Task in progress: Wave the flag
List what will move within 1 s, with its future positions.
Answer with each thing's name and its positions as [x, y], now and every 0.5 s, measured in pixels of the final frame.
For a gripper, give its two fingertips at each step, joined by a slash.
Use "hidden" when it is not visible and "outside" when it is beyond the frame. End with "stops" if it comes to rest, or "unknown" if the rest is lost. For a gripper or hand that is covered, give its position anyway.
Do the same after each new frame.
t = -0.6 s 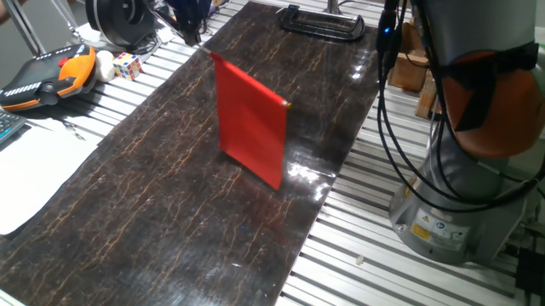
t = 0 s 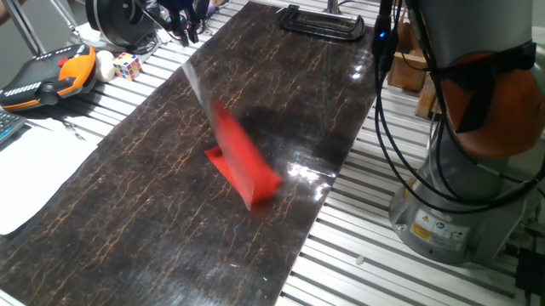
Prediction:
red flag with white stick: [238, 156] [248, 162] [249, 162]
gripper: [188, 43]/[193, 41] [192, 38]/[193, 38] [201, 35]/[201, 35]

